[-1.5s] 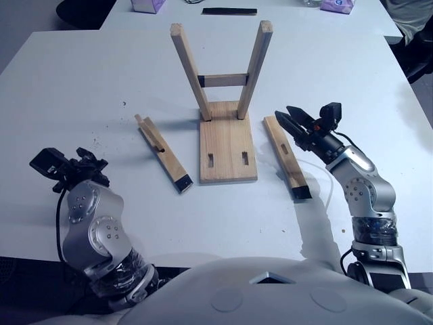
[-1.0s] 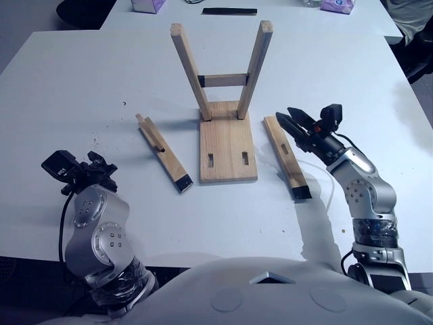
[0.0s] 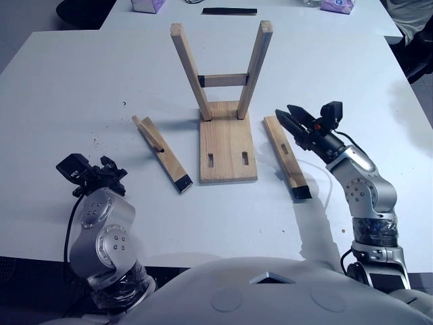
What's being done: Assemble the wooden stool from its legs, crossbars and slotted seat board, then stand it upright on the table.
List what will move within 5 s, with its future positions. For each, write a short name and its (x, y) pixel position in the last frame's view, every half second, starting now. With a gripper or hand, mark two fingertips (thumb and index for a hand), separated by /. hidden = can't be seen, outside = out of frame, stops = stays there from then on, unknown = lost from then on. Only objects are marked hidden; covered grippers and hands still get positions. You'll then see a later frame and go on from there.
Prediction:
wooden leg with crossbar: (162, 150) (162, 150) (162, 150) (162, 150) (162, 150) (160, 151) (156, 150) (155, 143) (125, 83) (115, 8) (214, 23)
left gripper: (91, 171)/(106, 158) (98, 171)/(113, 159) (106, 172)/(121, 160) (113, 172)/(129, 160) (139, 169)/(158, 155) (155, 169)/(174, 156) (151, 176)/(168, 167) (146, 174)/(163, 169) (126, 119)/(142, 111) (121, 55)/(137, 52) (197, 75)/(211, 96)
right gripper: (275, 110)/(287, 105) (275, 110)/(287, 105) (275, 111)/(287, 106) (275, 112)/(287, 106) (281, 116)/(293, 111) (283, 116)/(295, 111) (271, 112)/(283, 107) (269, 109)/(281, 106) (288, 73)/(304, 69) (287, 18)/(303, 12) (279, 3)/(285, 2)

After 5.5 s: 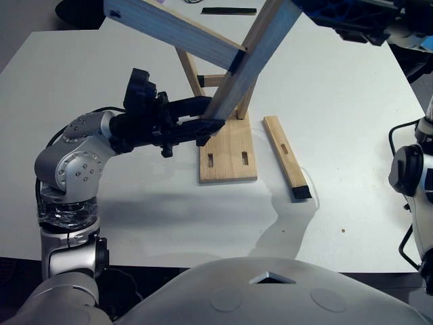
slotted wooden seat board: (226, 141) (226, 141) (226, 141) (226, 141) (226, 141) (226, 140) (225, 140) (223, 136) (221, 133) stops
wooden leg with crossbar: (234, 53) (238, 63) (250, 74) (260, 102) (265, 122) (262, 128) (257, 131) (252, 129) (250, 126) stops
slotted wooden leg: (287, 156) (287, 156) (287, 156) (287, 156) (287, 156) (286, 156) (286, 156) (286, 156) (286, 156) (288, 153) (295, 144)
left gripper: (214, 100)/(226, 123) (216, 105)/(227, 128) (201, 118)/(211, 135) (139, 92)/(148, 93) (96, 72)/(106, 64) (100, 78)/(111, 69) (116, 85)/(126, 77) (120, 88)/(130, 80) (116, 99)/(127, 90) (104, 107)/(114, 97) (85, 90)/(94, 78)
right gripper: (288, 0)/(288, 0) (279, 7)/(281, 0) (274, 40)/(276, 23) (272, 85)/(273, 65) (274, 111)/(272, 91) (271, 120)/(268, 99) (264, 127)/(260, 106) (259, 129)/(255, 105) (263, 135)/(267, 113) (276, 147)/(291, 133) (288, 150)/(303, 139)

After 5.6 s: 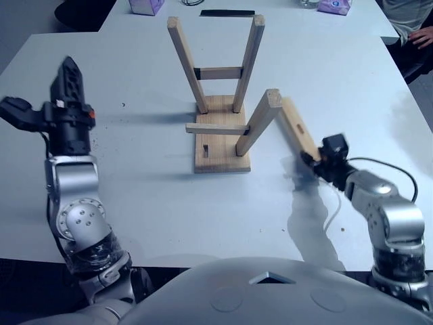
slotted wooden seat board: (221, 133) (221, 133) (221, 133) (221, 133) (221, 133) (221, 133) (222, 133) (226, 135) (234, 140) (231, 137) (230, 139)
wooden leg with crossbar: (250, 126) (250, 126) (250, 126) (250, 126) (250, 126) (250, 126) (252, 126) (260, 127) (278, 128) (274, 127) (273, 126)
slotted wooden leg: (302, 134) hidden (290, 2) (268, 12) (241, 29) (196, 75) (163, 115) (178, 131) (196, 139) (201, 136) (202, 139)
left gripper: (62, 69)/(69, 56) (150, 0)/(169, 0) (164, 0)/(188, 0) (176, 0)/(200, 0) (183, 9)/(206, 10) (171, 53)/(187, 60) (164, 92)/(175, 104) (181, 108)/(191, 123) (201, 118)/(208, 135) (214, 119)/(219, 139) (216, 123)/(222, 142)
right gripper: (301, 154)/(318, 147) (292, 0)/(304, 0) (300, 15)/(315, 0) (293, 39)/(299, 19) (290, 53)/(290, 31) (304, 24)/(308, 14) (315, 0)/(321, 0) (312, 1)/(317, 0) (306, 4)/(314, 0) (290, 26)/(302, 7) (237, 26)/(244, 17)
human hand: (410, 34)/(409, 39) outside outside outside (417, 35)/(417, 42) outside outside outside outside (411, 32)/(410, 37) (411, 32)/(409, 38)

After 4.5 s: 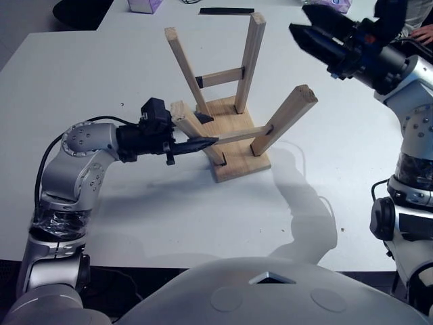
slotted wooden seat board: (231, 137) (230, 139) (229, 135) (225, 132) (222, 131) (223, 132) (215, 126) (215, 126) (215, 126) (216, 125) (216, 133)
H-shaped wooden leg frame: (220, 74) (216, 75) (212, 72) (204, 70) (202, 69) (212, 68) (202, 62) (202, 62) (204, 62) (206, 62) (221, 72)
wooden leg with crossbar: (274, 127) (273, 126) (269, 119) (262, 114) (256, 115) (256, 120) (248, 112) (247, 113) (248, 113) (248, 114) (214, 114)
slotted wooden leg: (201, 136) (202, 139) (204, 136) (202, 133) (197, 132) (190, 131) (184, 123) (182, 123) (182, 122) (183, 122) (190, 134)
left gripper: (214, 119)/(219, 139) (216, 123)/(222, 142) (217, 119)/(225, 138) (215, 116)/(223, 135) (210, 116)/(217, 135) (204, 115)/(208, 135) (159, 100)/(174, 124) (132, 0)/(145, 0) (157, 13)/(165, 12) (181, 25)/(185, 24) (182, 71)/(186, 72)
right gripper: (290, 26)/(302, 7) (237, 26)/(244, 17) (227, 86)/(231, 81) (226, 91)/(229, 88) (244, 79)/(246, 75) (264, 87)/(267, 83) (298, 59)/(308, 55) (238, 0)/(244, 0) (232, 13)/(237, 11) (227, 26)/(230, 22) (223, 78)/(226, 75)

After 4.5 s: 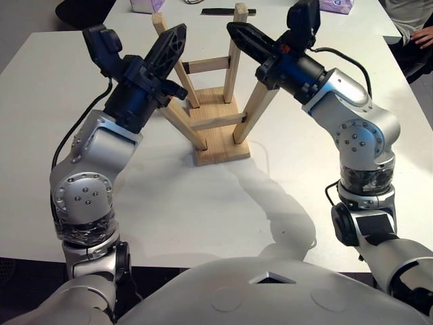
slotted wooden seat board: (216, 125) (216, 133) (217, 141) (218, 146) (219, 145) (220, 144) (229, 152) (239, 162) stops
H-shaped wooden leg frame: (206, 62) (221, 72) (237, 83) (251, 93) (254, 94) (255, 94) (271, 110) (290, 131) (290, 131) (289, 130) (288, 127)
wooden leg with crossbar: (248, 114) (214, 114) (179, 115) (161, 111) (164, 108) (165, 108) (180, 109) (199, 110) stops
slotted wooden leg: (183, 122) (190, 134) (198, 146) (190, 152) (184, 151) (186, 150) (187, 154) (189, 160) (189, 160) (188, 160) (188, 154)
left gripper: (181, 25)/(185, 24) (182, 71)/(186, 72) (183, 117)/(187, 120) (175, 145)/(178, 149) (161, 171)/(163, 173) (180, 177)/(181, 179) (187, 178)/(188, 180) (189, 179)/(189, 181) (180, 179)/(182, 181) (186, 182)/(187, 184) (186, 181)/(188, 183)
right gripper: (227, 26)/(230, 22) (223, 78)/(226, 75) (219, 130)/(221, 127) (219, 169)/(221, 166) (271, 136)/(272, 133) (274, 139)/(275, 136) (280, 161)/(281, 158) (291, 185)/(292, 181) stops

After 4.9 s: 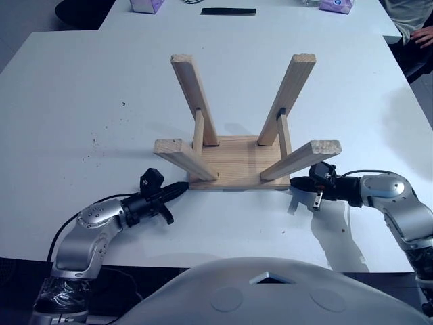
slotted wooden seat board: (238, 162) (240, 166) (242, 169) (242, 172) (242, 172) (242, 171) (242, 169) (239, 122) (232, 43) (227, 30) (229, 37)
H-shaped wooden leg frame: (288, 129) (288, 117) (288, 105) (281, 111) (281, 111) (281, 110) (281, 107) (278, 93) (269, 74) (263, 74) (264, 79)
wooden leg with crossbar: (198, 110) (201, 110) (204, 111) (206, 118) (206, 118) (206, 117) (204, 115) (200, 92) (193, 56) (192, 57) (193, 62)
slotted wooden leg: (187, 160) (191, 130) (194, 101) (197, 110) (197, 110) (196, 108) (195, 105) (193, 102) (193, 97) (192, 96) (192, 100)
left gripper: (187, 182)/(189, 185) (182, 175)/(183, 178) (176, 168)/(177, 171) (176, 167)/(177, 170) (181, 168)/(186, 181) (185, 169)/(192, 188) (186, 171)/(194, 186) (178, 139)/(185, 143) (162, 74)/(166, 63) (158, 55)/(159, 40) (137, 62)/(143, 47)
right gripper: (290, 182)/(290, 179) (300, 179)/(300, 175) (310, 175)/(311, 171) (309, 172)/(311, 169) (298, 184)/(303, 170) (290, 189)/(298, 170) (287, 186)/(296, 169) (289, 146)/(296, 141) (293, 62)/(294, 76) (301, 31)/(297, 52) (319, 43)/(322, 60)
human hand: (412, 33)/(411, 39) (412, 33)/(411, 39) (412, 33)/(411, 39) (412, 33)/(411, 39) (412, 33)/(411, 39) (408, 30)/(406, 35) (396, 22)/(393, 26) (388, 17)/(386, 21) outside (384, 8)/(382, 12) outside

